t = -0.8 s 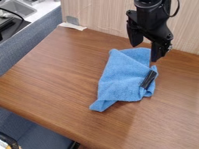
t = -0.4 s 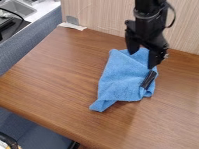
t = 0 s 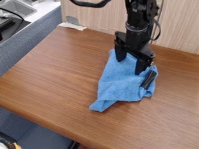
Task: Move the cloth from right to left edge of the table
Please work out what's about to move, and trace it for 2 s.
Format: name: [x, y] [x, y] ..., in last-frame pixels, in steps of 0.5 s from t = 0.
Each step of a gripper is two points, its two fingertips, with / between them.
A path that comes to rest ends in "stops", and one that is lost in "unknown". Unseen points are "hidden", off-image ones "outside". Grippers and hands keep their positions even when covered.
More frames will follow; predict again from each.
blue cloth: [126, 77] [122, 76] [118, 74] [103, 69] [82, 62]
black robot gripper: [120, 61]/[137, 75] [114, 63]/[131, 75] [107, 64]/[125, 75] [91, 62]/[109, 70] [69, 57]/[87, 63]

